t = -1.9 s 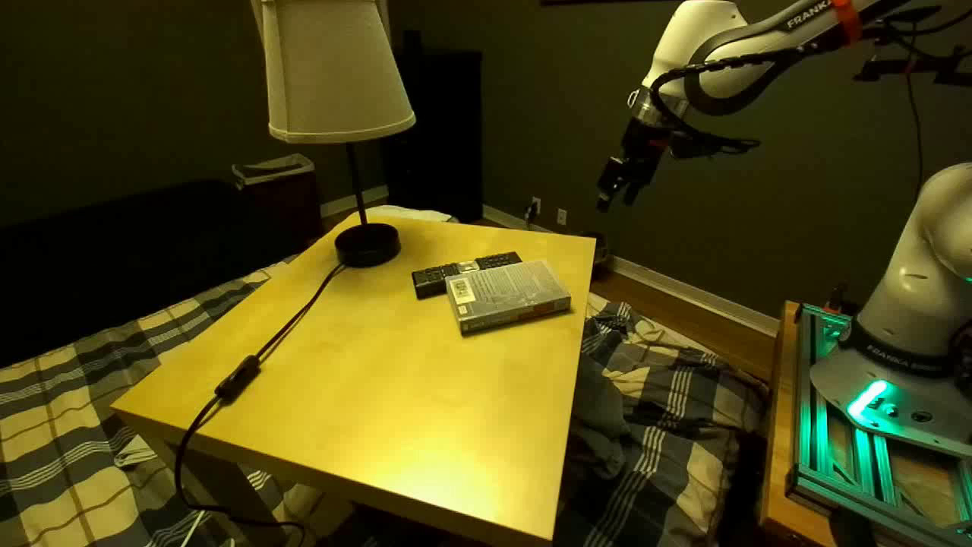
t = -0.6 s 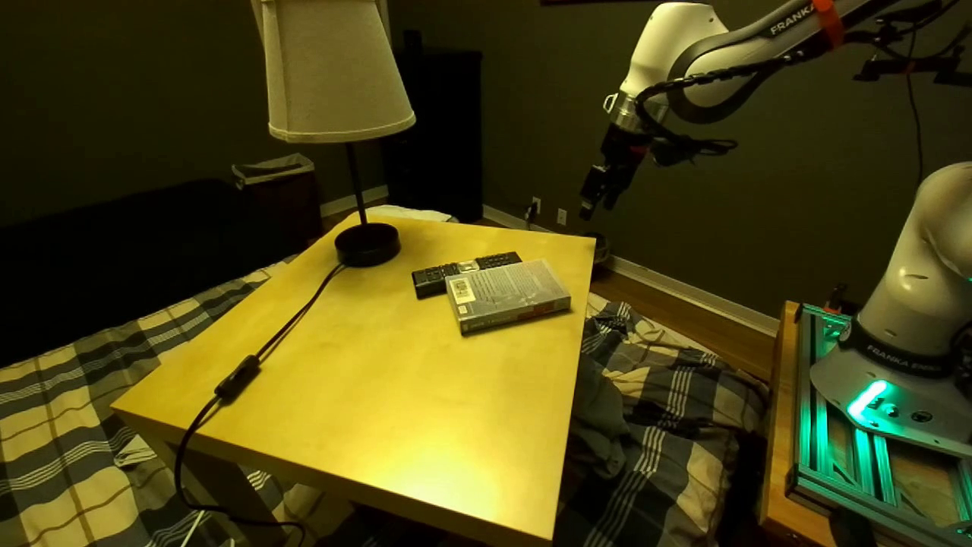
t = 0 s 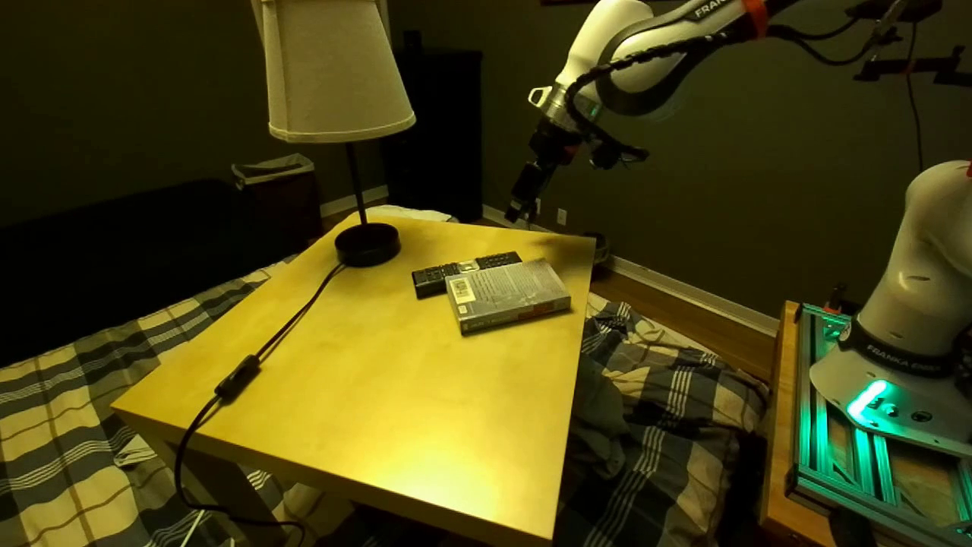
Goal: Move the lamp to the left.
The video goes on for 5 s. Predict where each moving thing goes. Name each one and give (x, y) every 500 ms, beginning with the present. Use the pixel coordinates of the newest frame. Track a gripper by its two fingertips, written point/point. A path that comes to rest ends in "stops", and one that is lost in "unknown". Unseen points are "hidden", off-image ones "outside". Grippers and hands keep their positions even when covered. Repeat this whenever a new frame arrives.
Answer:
table lamp with white shade: (343, 122) (343, 122) (343, 122) (343, 122) (343, 122) (343, 122) (343, 122) (343, 123) (339, 125) (316, 136) (268, 160)
gripper: (523, 210)/(511, 221) (454, 205)/(449, 211) (427, 191)/(425, 197) (409, 202)/(408, 211) (393, 199)/(393, 212) (382, 191)/(382, 205) (359, 177)/(359, 196) (346, 169)/(346, 181) (345, 171)/(345, 174) (324, 186)/(324, 188) (280, 217)/(282, 221)

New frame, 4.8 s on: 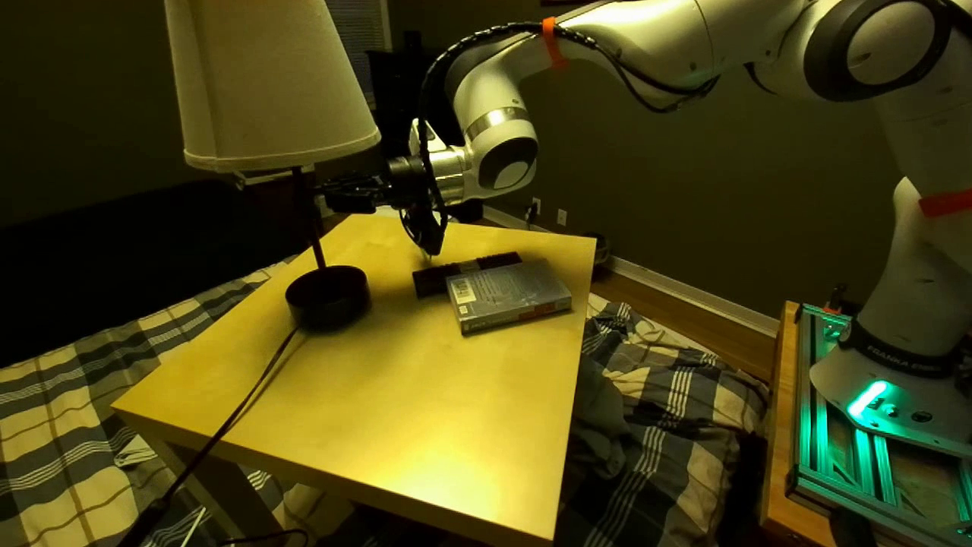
table lamp with white shade: (286, 149) (241, 177) (199, 189) (156, 201) (135, 210) stops
gripper: (295, 202)/(296, 205) (262, 248)/(264, 253) (222, 268)/(225, 273) (190, 276)/(192, 282) (167, 282)/(170, 288) (171, 274)/(180, 296) (187, 263)/(207, 304) (207, 230)/(230, 272) (261, 203)/(276, 240) (312, 175)/(317, 209) (370, 178)/(365, 204)

